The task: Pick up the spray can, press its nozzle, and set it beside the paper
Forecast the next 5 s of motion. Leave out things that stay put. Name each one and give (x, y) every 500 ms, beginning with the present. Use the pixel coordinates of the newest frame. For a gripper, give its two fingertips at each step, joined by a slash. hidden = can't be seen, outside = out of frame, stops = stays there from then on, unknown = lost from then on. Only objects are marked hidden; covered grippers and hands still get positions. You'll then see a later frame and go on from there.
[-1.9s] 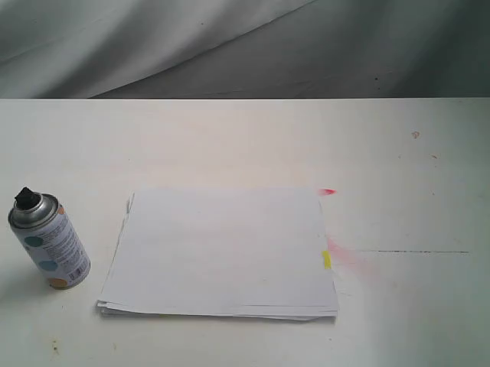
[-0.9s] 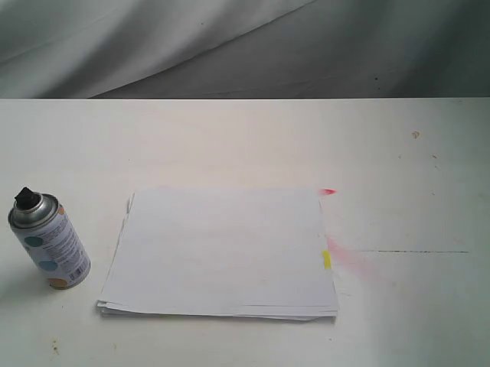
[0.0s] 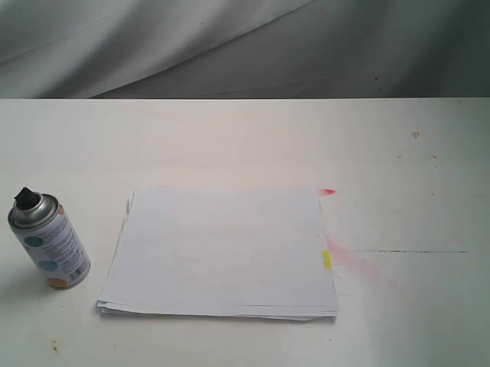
left gripper: outside outside (34, 289)/(23, 268) (39, 311)/(29, 273) (44, 313)/(35, 263) (46, 313)/(38, 265) (66, 265)/(25, 263) (64, 242)/(13, 261) (60, 245)/(4, 270) (71, 253)/(6, 261) (81, 261)/(8, 253)

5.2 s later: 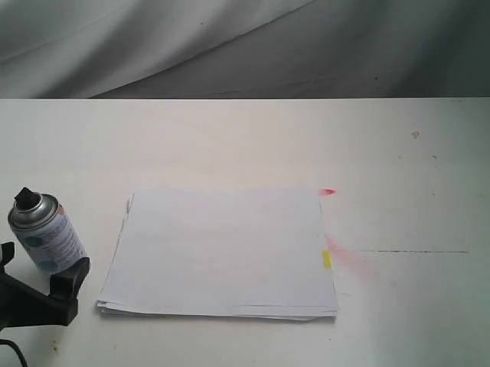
spray can with coloured dots: (51, 241) (51, 241) (51, 241) (51, 241) (51, 241) (51, 236) (42, 203) (33, 171) (35, 161) (65, 163) (104, 130)
left gripper: (85, 264)/(9, 249) (80, 253)/(5, 242) (75, 243)/(1, 235) (87, 232)/(15, 226) (91, 245)/(24, 240) (80, 238)/(28, 236) (78, 211)/(22, 206) (75, 184)/(15, 176) (78, 178)/(17, 164) (100, 183)/(43, 159) (129, 154)/(82, 125)

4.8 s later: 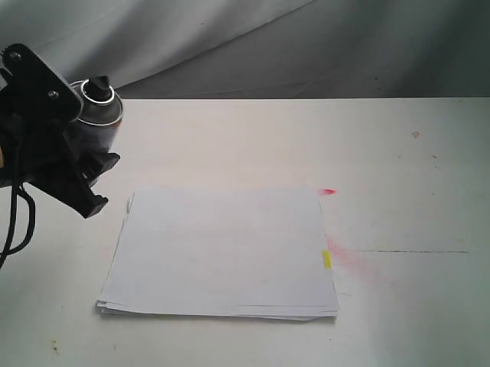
spray can with coloured dots: (89, 135) (127, 124) (144, 156) (149, 169) (149, 169) (149, 169) (146, 167) (145, 166) stops
left gripper: (116, 158)/(67, 131) (147, 147)/(103, 115) (175, 188)/(136, 122) (165, 197)/(150, 141) (165, 197)/(150, 141) (164, 197)/(150, 140) (162, 195)/(147, 139) (161, 194)/(145, 137) stops
right gripper: outside outside outside outside outside outside outside outside (454, 33)/(456, 25) (353, 83)/(353, 74) (283, 130)/(282, 121)

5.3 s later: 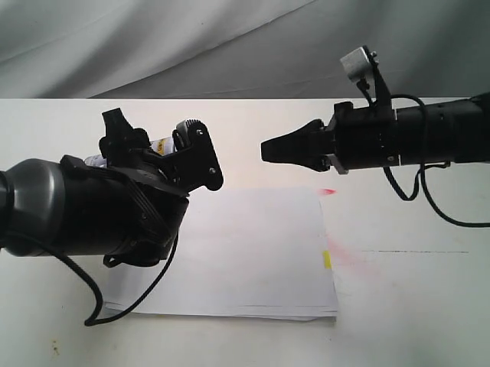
spray can with coloured dots: (139, 162) (139, 162) (139, 162) (139, 162) (134, 162) (132, 162) (137, 163) (142, 164) (142, 164) (124, 141) (64, 70)
left gripper: (155, 191)/(139, 134) (155, 191)/(139, 134) (155, 191)/(139, 134) (155, 191)/(139, 134) (150, 192)/(133, 135) (147, 192)/(130, 135) (153, 193)/(137, 136) (159, 193)/(144, 137) (159, 193)/(144, 137) (149, 163)/(118, 117) (104, 77)/(47, 61)
right gripper: (263, 156)/(263, 147) (235, 155)/(235, 147) (219, 158)/(219, 149) (211, 156)/(210, 148) (202, 157)/(201, 149) (198, 158)/(198, 149) (203, 157)/(202, 148) (220, 150)/(219, 141) (240, 141)/(239, 133) (244, 134)/(243, 126) (257, 103)/(255, 92)

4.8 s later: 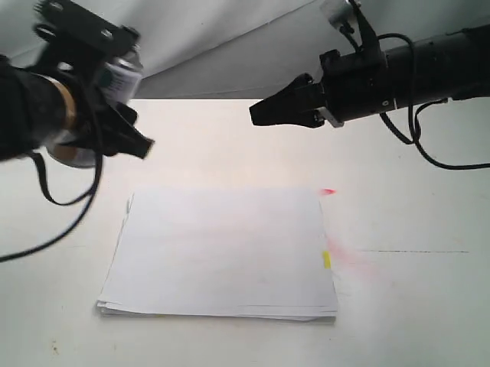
spray can with coloured dots: (98, 106) (37, 87) (15, 158) (15, 158) (15, 157) (15, 157) (4, 112) (19, 126) (36, 152) (49, 168) (63, 184)
left gripper: (135, 116)/(80, 88) (76, 91)/(20, 85) (51, 157)/(0, 159) (50, 157)/(0, 160) (49, 157)/(0, 159) (50, 156)/(0, 158) (31, 101)/(0, 105) (51, 124)/(4, 125) (74, 158)/(11, 156) (85, 175)/(25, 173) (96, 190)/(40, 189)
right gripper: (253, 120)/(251, 111) (266, 94)/(263, 82) (287, 87)/(283, 73) (340, 87)/(336, 71) (423, 212)/(424, 197) (419, 220)/(421, 204) stops

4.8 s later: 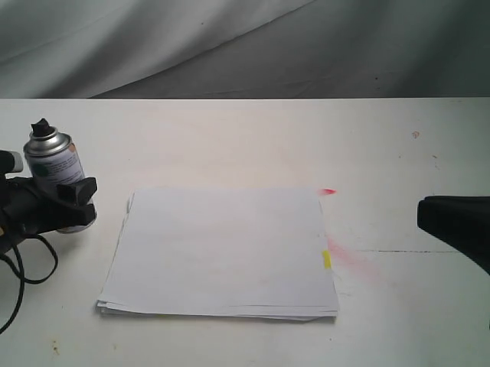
spray can with coloured dots: (60, 178) (68, 193) (72, 198) (73, 200) (74, 204) stops
left gripper: (93, 184)/(37, 183) (99, 198)/(44, 198) (103, 203)/(47, 203) (105, 204)/(46, 203) (86, 163)/(33, 159) (38, 102)/(0, 111) outside outside outside outside outside
right gripper: (419, 221)/(420, 205) (419, 221)/(420, 205) (419, 221)/(420, 205) (419, 221)/(420, 205) (419, 221)/(420, 205) (419, 221)/(420, 205) (419, 221)/(420, 205) (419, 221)/(420, 205) (419, 221)/(420, 205) (426, 219)/(428, 202) (464, 180)/(469, 164)

